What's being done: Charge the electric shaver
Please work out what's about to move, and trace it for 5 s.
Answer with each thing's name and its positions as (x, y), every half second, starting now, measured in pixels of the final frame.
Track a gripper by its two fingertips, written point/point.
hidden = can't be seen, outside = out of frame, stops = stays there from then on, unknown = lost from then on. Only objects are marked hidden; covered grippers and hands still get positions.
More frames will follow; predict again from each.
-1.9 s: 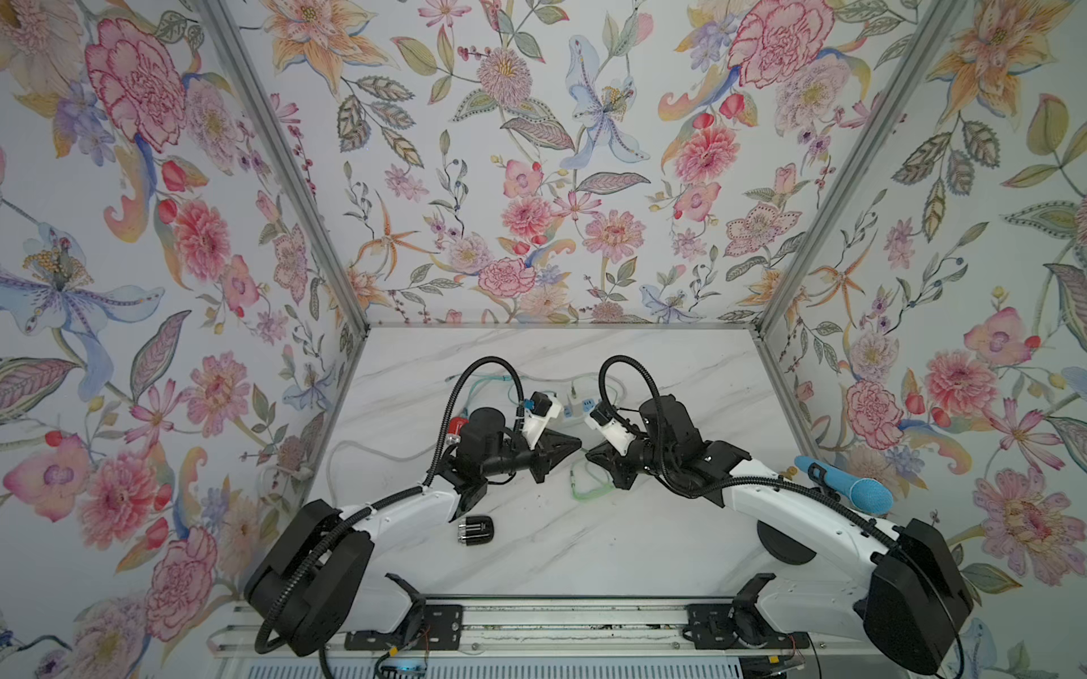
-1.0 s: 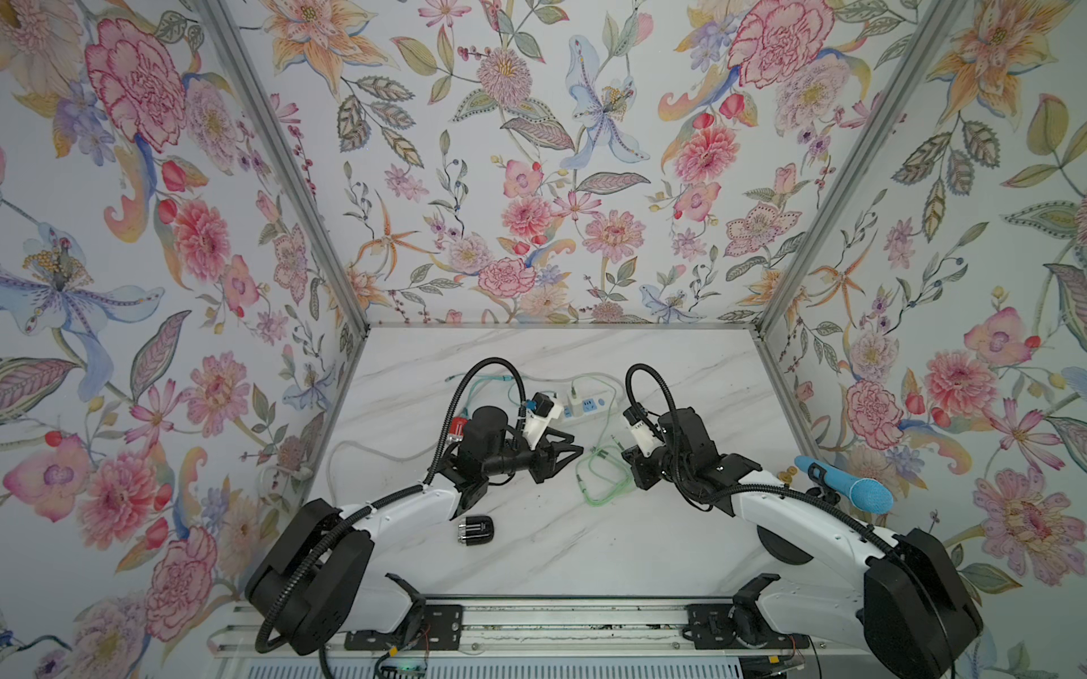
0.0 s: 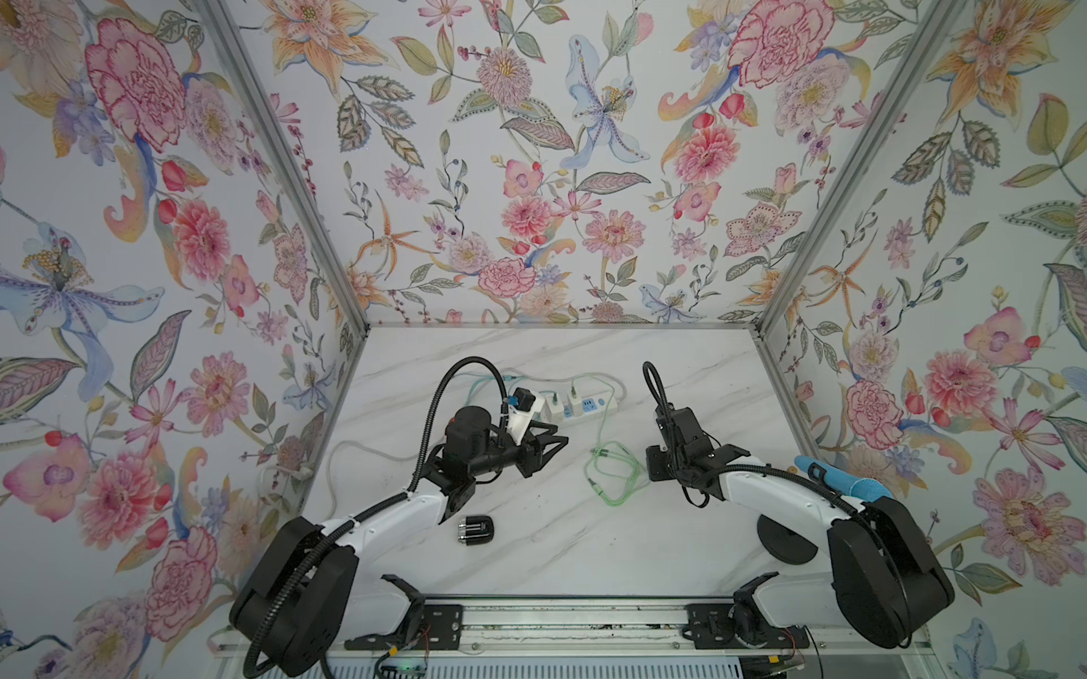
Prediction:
robot's left gripper: (557, 431)/(567, 440) (544, 428)/(555, 436) stops
robot's right gripper: (650, 459)/(663, 458) (612, 452)/(620, 449) (604, 456)/(608, 453) (602, 454)/(607, 451) (601, 454)/(606, 451) (614, 462)/(614, 462) (622, 475)/(625, 474) (609, 470)/(615, 468) (607, 458)/(612, 456) (610, 464)/(610, 464) (613, 461)/(619, 458)

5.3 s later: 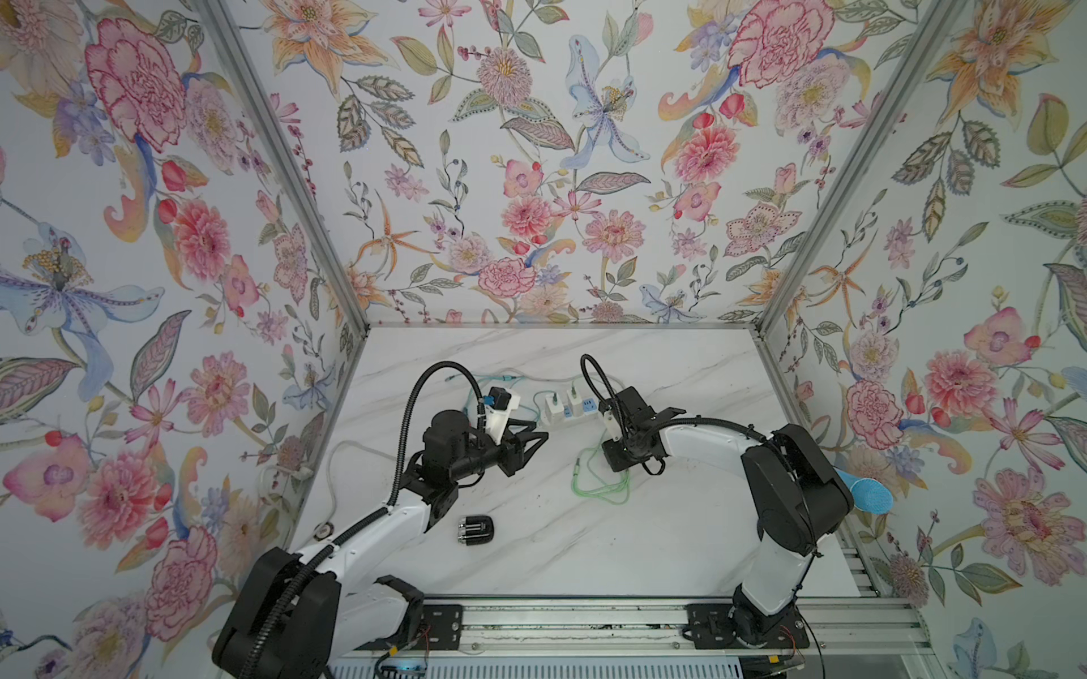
robot's right gripper: (611, 459)/(617, 456) (607, 457)/(613, 454) (608, 458)/(613, 455) (608, 464)/(614, 461) (604, 451)/(612, 448) (598, 442)/(604, 439) (609, 465)/(610, 465) (614, 479)/(622, 476) (616, 476)/(622, 473) (607, 477)/(608, 477) (607, 483)/(608, 483)

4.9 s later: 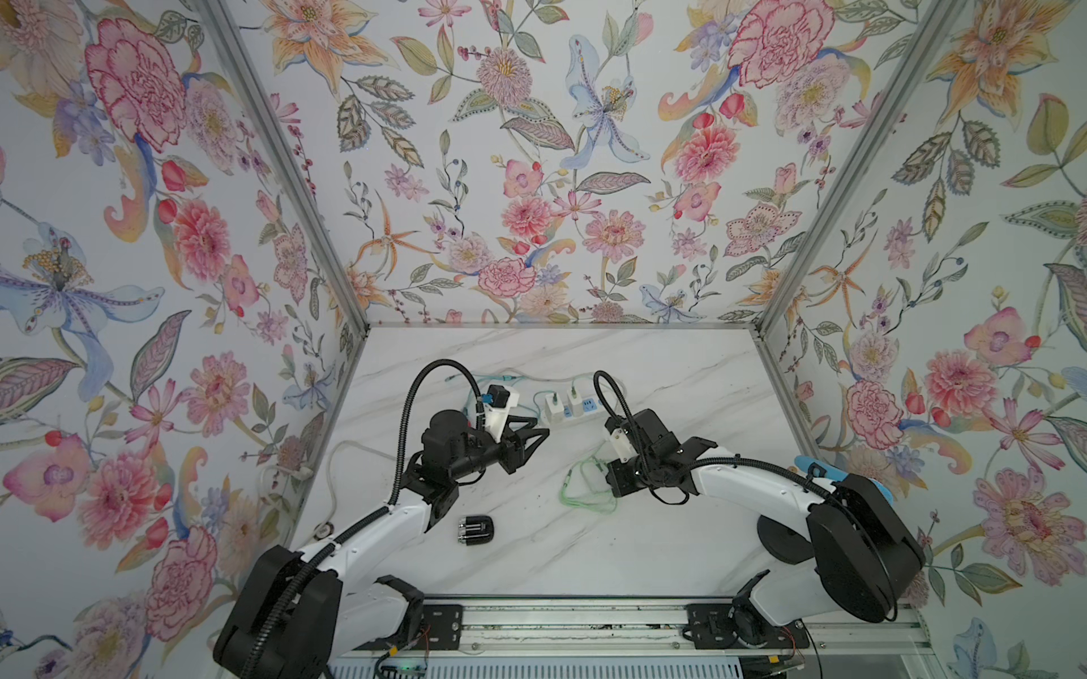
robot's left gripper: (537, 424)/(548, 432) (547, 437)/(557, 443) (571, 453)/(580, 459) (573, 447)/(583, 452) (576, 444)/(584, 448) (582, 445)/(583, 446) (584, 449)/(585, 450) stops
robot's right gripper: (608, 480)/(608, 480) (607, 476)/(607, 476) (596, 466)/(596, 466) (592, 467)/(593, 467) (590, 465)/(590, 464) (592, 464)/(592, 463) (603, 460)/(612, 454) (591, 473)/(597, 465) (586, 464)/(589, 460) stops

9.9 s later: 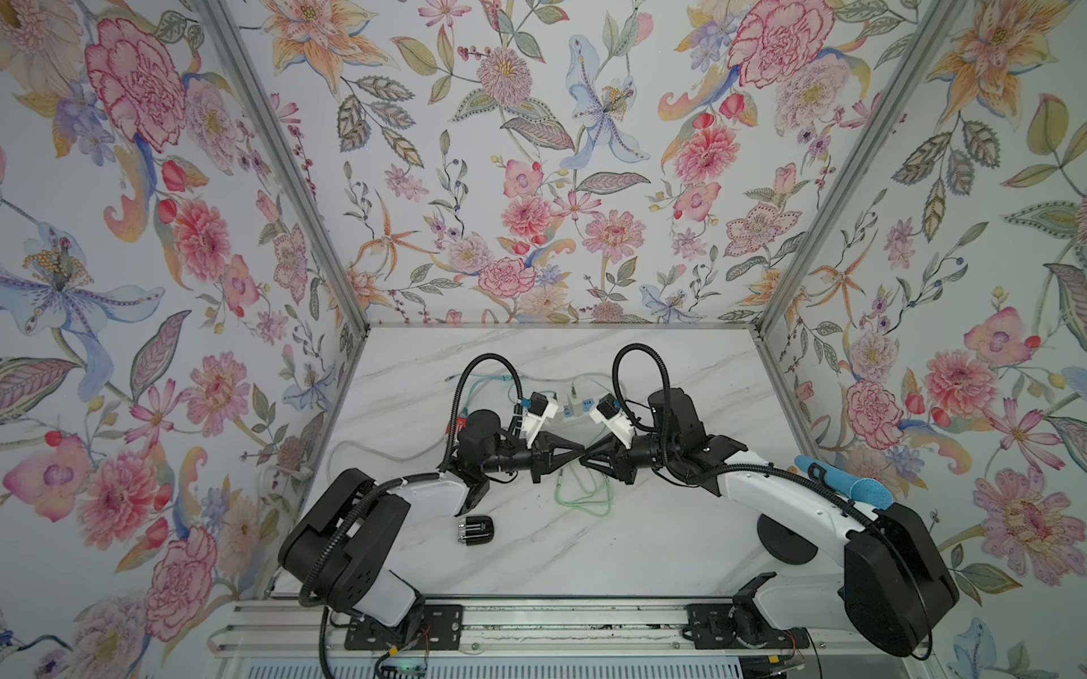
robot's left gripper: (583, 452)/(583, 452) (583, 451)/(583, 451) (558, 416)/(567, 425) (487, 458)/(503, 480) (480, 510)/(485, 539) (480, 514)/(482, 552) (475, 521)/(478, 555) (499, 513)/(503, 539) (508, 512)/(511, 543) stops
robot's right gripper: (580, 460)/(583, 455) (580, 459)/(581, 457) (586, 460)/(586, 458) (588, 473)/(589, 471) (578, 483)/(579, 482) (577, 485)/(578, 484) (576, 485)/(576, 484) (576, 484)/(577, 482) (582, 483)/(583, 482) stops

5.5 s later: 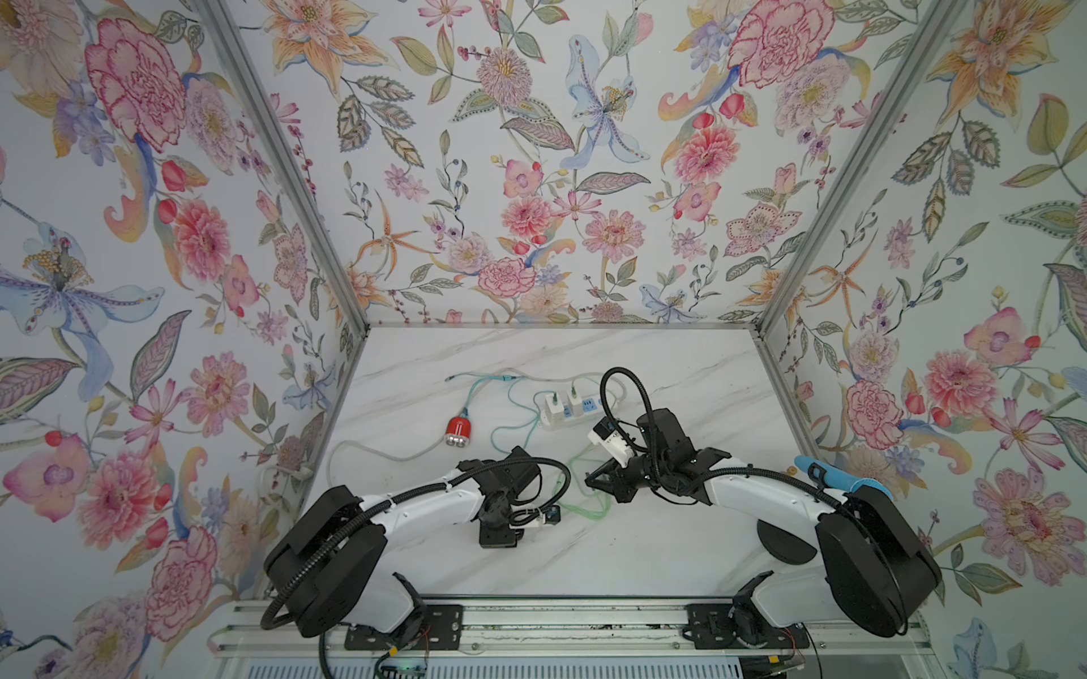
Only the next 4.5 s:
light green charging cable: (591, 475) (587, 485) (583, 497) (583, 502) (583, 504) (583, 504) (583, 505) (583, 508) (586, 511) (592, 514)
robot's left gripper: (507, 518)/(509, 545) (510, 497)/(516, 524) (516, 470)/(523, 497) (529, 478)/(534, 506) (530, 480)/(535, 508) (533, 482)/(537, 511) (535, 482)/(538, 510) (545, 485)/(541, 513) (554, 494)/(547, 521) (563, 497)/(556, 525)
robot's right gripper: (587, 483)/(588, 481) (576, 486)/(577, 484) (561, 503)/(562, 501) (554, 500)/(554, 498) (552, 507)/(553, 505) (552, 506)/(553, 504) (553, 509)/(554, 507) (559, 515)/(560, 513) (567, 522)/(568, 520) (576, 525)/(576, 523)

